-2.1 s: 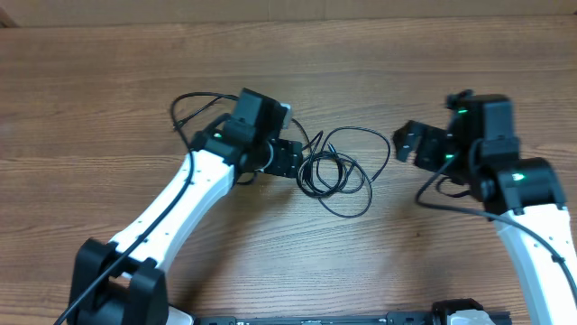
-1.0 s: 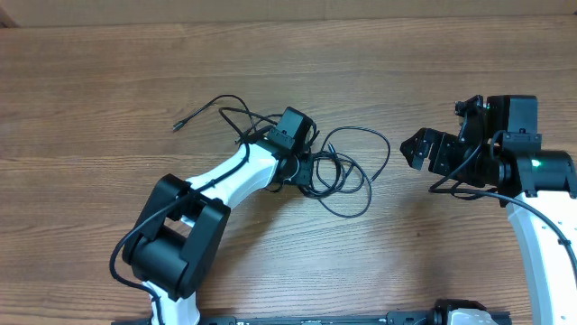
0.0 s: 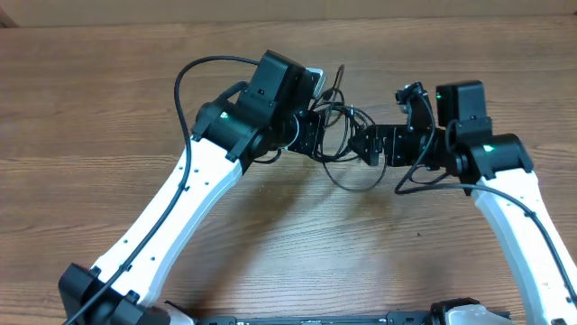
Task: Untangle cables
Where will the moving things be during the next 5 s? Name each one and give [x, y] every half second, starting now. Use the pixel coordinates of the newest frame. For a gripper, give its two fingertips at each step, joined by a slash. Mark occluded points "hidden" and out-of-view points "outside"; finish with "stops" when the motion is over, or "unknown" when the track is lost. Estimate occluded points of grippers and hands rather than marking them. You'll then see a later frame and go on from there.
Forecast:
black cable with silver plug: [326, 125] [317, 122] [272, 119] [238, 117] [252, 106] [267, 97] [282, 94] [280, 84] [275, 78] [271, 87] [261, 107]
thin black cable: [347, 149] [348, 152] [327, 149] [296, 153] [292, 164] [288, 173] [291, 169] [294, 168] [298, 170] [304, 172] [309, 172]
black USB cable: [338, 131] [335, 135] [302, 142] [269, 151] [276, 151] [282, 151] [288, 145] [290, 141] [294, 140] [297, 142] [296, 146]
robot's left gripper: [319, 131]/[319, 132] [320, 140]/[320, 140] [225, 114]/[225, 114] [221, 96]/[222, 96] [253, 62]/[253, 63] [273, 73]/[273, 73] [295, 79]/[295, 79] [288, 62]/[288, 62] [268, 47]/[269, 47] [267, 50]/[267, 50] [231, 81]/[231, 81]
robot's right gripper: [351, 143]/[387, 141] [359, 143]/[377, 150] [397, 146]/[411, 155] [364, 134]/[390, 144] [299, 155]/[323, 147] [268, 134]/[291, 109] [269, 101]/[298, 74] [281, 90]/[282, 89] [284, 104]/[284, 104] [285, 110]/[287, 109] [314, 155]/[352, 151]

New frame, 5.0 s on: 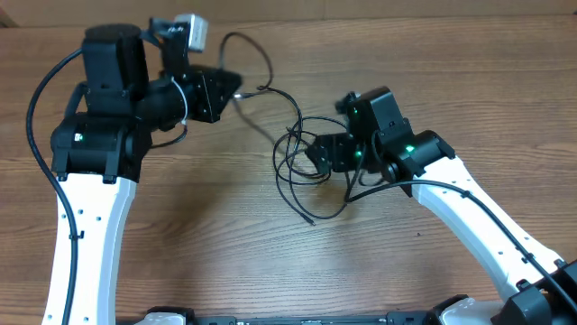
black cable with silver plug: [261, 107] [216, 113] [215, 117] [215, 117] [217, 119] [219, 121] [217, 122] [197, 122] [150, 146] [128, 178] [183, 141]
thin black cable: [309, 172] [302, 170] [302, 170] [302, 170] [308, 167] [315, 165] [325, 153] [348, 104] [374, 117] [415, 128] [418, 116]
black USB cable: [296, 146] [280, 147] [280, 147] [280, 147] [295, 133] [309, 119] [332, 99] [389, 53] [446, 50] [491, 66] [401, 56]
robot's left gripper: [231, 81]/[231, 81] [134, 75]/[135, 74] [141, 93]/[141, 93] [142, 97]/[142, 97] [142, 100]/[143, 100] [143, 110]/[143, 110] [118, 113]/[118, 113] [59, 128]/[59, 128] [27, 142]/[27, 142] [51, 125]/[51, 124] [154, 90]/[155, 90]
robot's right gripper: [314, 155]/[352, 151] [330, 156]/[372, 153] [310, 158]/[340, 156] [302, 162]/[316, 162] [305, 166]/[312, 166] [314, 159]/[314, 159] [389, 20]/[389, 20] outside outside outside outside

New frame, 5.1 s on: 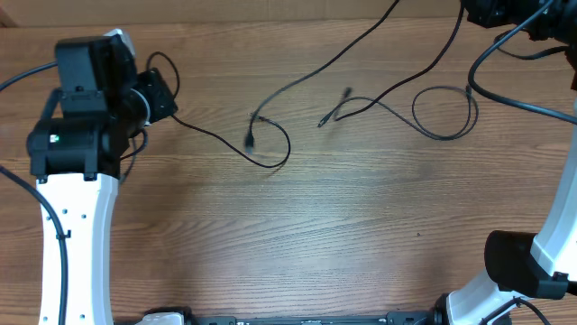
black cable with silver plug: [194, 134] [203, 138] [215, 143] [220, 145] stops
black USB cable: [383, 54] [512, 91] [546, 145] [540, 176] [535, 189] [533, 194] stops
robot's left gripper: [165, 90]/[165, 90] [178, 101]/[178, 100] [195, 104]/[195, 104] [203, 112]/[203, 112] [194, 114]/[194, 114] [193, 116]/[193, 116] stops
robot's right gripper: outside outside outside outside [522, 56]/[558, 83] [434, 98]/[469, 114] [346, 101]/[382, 107] [308, 108]/[339, 119] [316, 111]/[338, 123] [329, 122]/[330, 122] [352, 129]/[352, 129]

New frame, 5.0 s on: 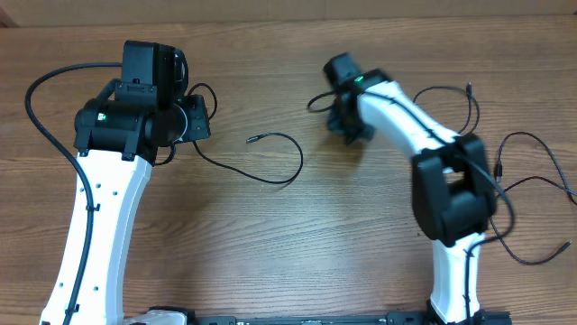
black cable with silver plug: [218, 149] [218, 149] [218, 149] [218, 149] [218, 149] [218, 149] [219, 150] [240, 138] [285, 144] [332, 163] [331, 164]
thin black cable: [422, 114] [473, 117] [486, 125] [483, 136] [478, 149] [475, 150] [469, 153] stops
black USB cable: [533, 194] [533, 194] [533, 196] [532, 198] [530, 199] [522, 170] [500, 107] [496, 119] [493, 126] stops
robot's left gripper: [193, 120]/[193, 120] [193, 120]/[193, 120] [193, 120]/[193, 120] [193, 120]/[193, 120] [193, 120]/[193, 120] [193, 121]/[193, 121] [194, 123]/[194, 123] [197, 118]/[197, 118] [285, 104]/[287, 104] [229, 122]/[243, 124] [195, 122]/[212, 121]
robot's right gripper: [352, 129]/[352, 129] [575, 92]/[575, 92] outside [565, 159]/outside [539, 177]/[552, 201] [504, 128]/[504, 128] [491, 73]/[497, 76] [498, 112]/[537, 139] [470, 105]/[502, 131] [405, 119]/[440, 134] [339, 169]/[377, 171]

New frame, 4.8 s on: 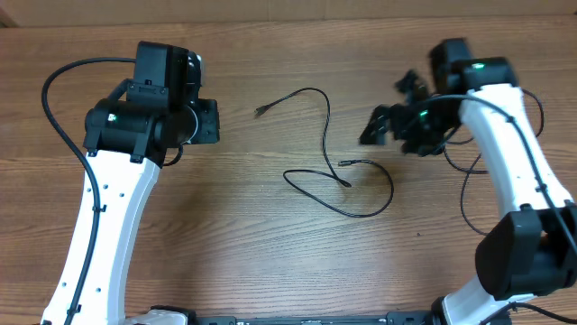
black cable with silver plug: [331, 164] [331, 164] [334, 163] [370, 149] [457, 117] [509, 99] [485, 100] [475, 98] stops
robot's left gripper: [197, 122]/[213, 121] [195, 122]/[213, 121] [195, 124]/[212, 122] [195, 124]/[213, 123] [195, 125]/[213, 124] [195, 125]/[213, 124] [195, 125]/[215, 123] [190, 110]/[218, 107] [160, 152]/[212, 144] [142, 190]/[195, 178] [132, 206]/[186, 191]
robot's right gripper: [361, 144]/[399, 150] [320, 198]/[355, 188] [323, 170]/[341, 160] [352, 136]/[352, 136] [539, 23]/[539, 23] outside [526, 45]/[572, 73] [457, 75]/[497, 93] [374, 107]/[421, 109] [370, 122]/[418, 128] [382, 148]/[428, 152]

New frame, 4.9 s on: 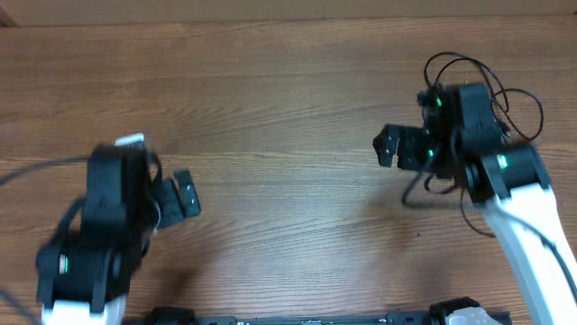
robot's left gripper: [133, 198]/[188, 183] [127, 230]/[181, 215] [129, 239]/[183, 224] [129, 239]/[183, 224] [129, 239]/[183, 225] [129, 239]/[183, 225] [129, 239]/[183, 225] [129, 239]/[183, 225] [129, 244]/[183, 229] [128, 204]/[178, 190] [149, 181]/[199, 181]
robot's right gripper: [378, 144]/[424, 148] [407, 163]/[457, 165] [404, 170]/[454, 173] [416, 155]/[468, 153] [423, 173]/[475, 164] [407, 181]/[455, 175] [401, 186]/[448, 179] stops

